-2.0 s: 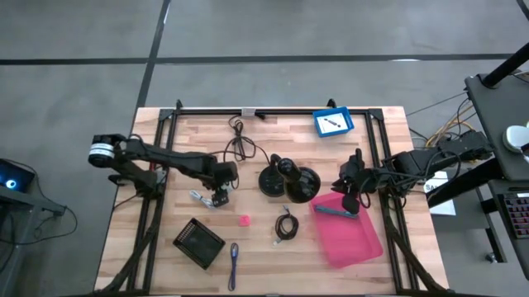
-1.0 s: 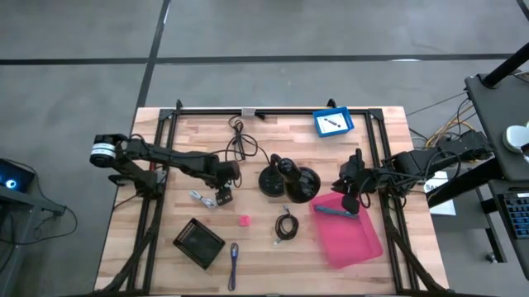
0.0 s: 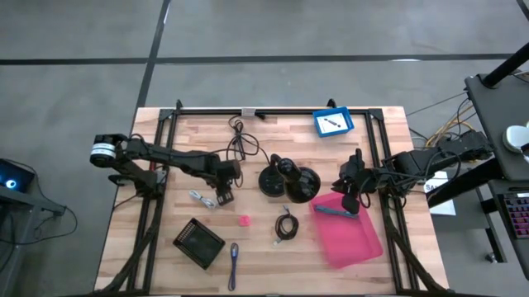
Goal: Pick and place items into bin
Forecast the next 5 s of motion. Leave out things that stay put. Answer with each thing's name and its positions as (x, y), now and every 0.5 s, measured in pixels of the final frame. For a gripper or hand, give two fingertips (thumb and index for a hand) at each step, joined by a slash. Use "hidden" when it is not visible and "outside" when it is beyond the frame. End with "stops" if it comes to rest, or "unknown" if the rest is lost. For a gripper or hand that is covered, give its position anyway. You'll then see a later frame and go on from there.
robot's left gripper: (225, 184)/(227, 189) (226, 189)/(227, 194) (228, 185)/(229, 191) (223, 191)/(224, 198) (209, 204)/(211, 210) (200, 213)/(204, 219) (194, 225)/(199, 230) (191, 226)/(196, 231) stops

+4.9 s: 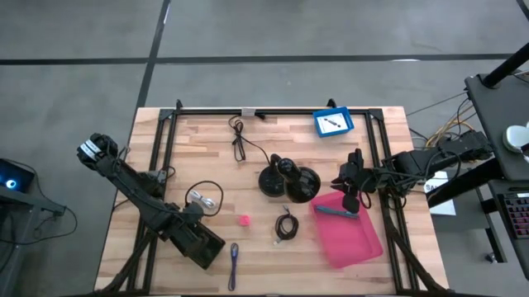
robot's left gripper: (191, 229)/(196, 233) (193, 229)/(197, 233) (192, 229)/(197, 233) (189, 232)/(194, 236) (189, 232)/(195, 239) (187, 240)/(193, 247) (193, 242)/(200, 248) (221, 221)/(227, 229) (237, 194)/(240, 204) (222, 194)/(223, 203) (209, 196)/(210, 205)

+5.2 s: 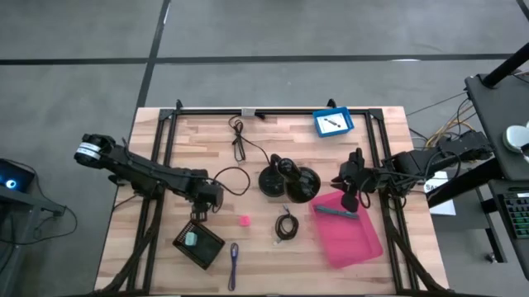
white coiled cable: hidden hidden hidden hidden hidden hidden hidden hidden (265, 183) (274, 179) (278, 179)
robot's left gripper: (205, 196)/(205, 205) (200, 197)/(199, 206) (199, 196)/(198, 206) (198, 197)/(197, 205) (196, 203)/(196, 205) (207, 205)/(207, 206) (225, 200)/(225, 202) (246, 197)/(246, 198) (266, 184)/(266, 185) (277, 186)/(277, 187) (280, 183)/(280, 185)
robot's right gripper: (331, 185)/(332, 182) (331, 183)/(332, 181) (331, 183)/(332, 181) (331, 183)/(332, 181) (331, 183)/(332, 181) (331, 184)/(332, 181) (326, 191)/(327, 187) (322, 198)/(320, 186) (312, 191)/(310, 177) (296, 185)/(296, 171) (290, 186)/(290, 172)

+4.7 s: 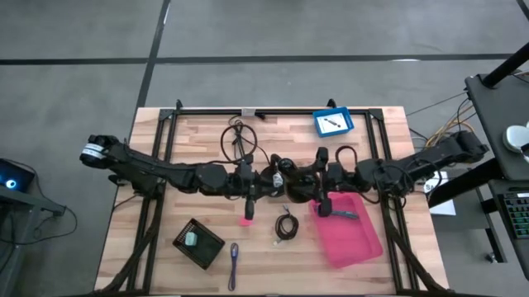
white coiled cable: (278, 180) (278, 178) (278, 178) (278, 178) (278, 178) (282, 178) (291, 177) (321, 177) (335, 186) (345, 197) hidden
robot's left gripper: (279, 185)/(279, 187) (280, 183)/(280, 184) (280, 182)/(280, 183) (280, 182)/(280, 184) (280, 181)/(281, 183) (280, 179)/(281, 184) (280, 178)/(281, 185) (279, 177)/(280, 184) (271, 169)/(272, 176) stops
robot's right gripper: (292, 187)/(292, 173) (290, 185)/(290, 171) (280, 182)/(281, 168) (269, 186)/(269, 173) (269, 184)/(269, 174) (272, 177)/(272, 176) (286, 169)/(286, 168) (313, 172)/(313, 172) (329, 188)/(329, 187) (334, 196)/(334, 196) (338, 203)/(338, 203)

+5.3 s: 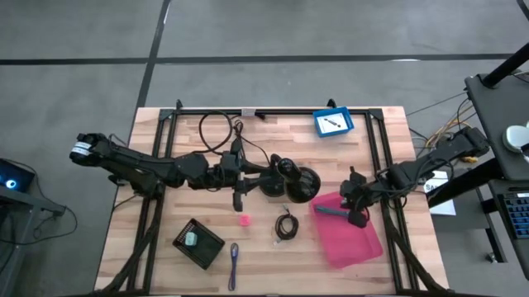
robot's left gripper: (270, 170)/(271, 177) (270, 170)/(271, 176) (270, 169)/(271, 176) (270, 169)/(271, 176) (269, 175)/(270, 181) (261, 191)/(262, 197) (261, 196)/(261, 205) (248, 199)/(251, 211) (246, 212)/(247, 225) stops

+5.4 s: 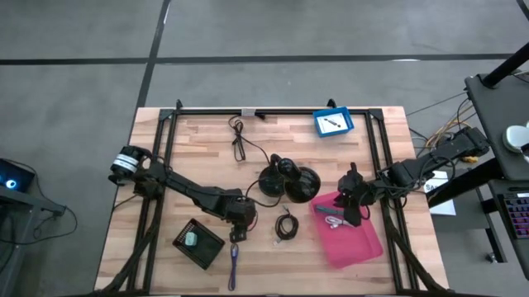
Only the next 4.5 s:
human hand: outside outside outside outside outside (70, 76)/(80, 80) (76, 30)/(84, 36) outside outside outside
robot's left gripper: (244, 215)/(245, 227) (244, 217)/(245, 225) (242, 223)/(242, 230) (239, 221)/(240, 228) (229, 222)/(232, 228) (213, 230)/(217, 236) (197, 240)/(202, 246) (199, 240)/(205, 245) (200, 240)/(206, 246) (197, 242)/(204, 250)

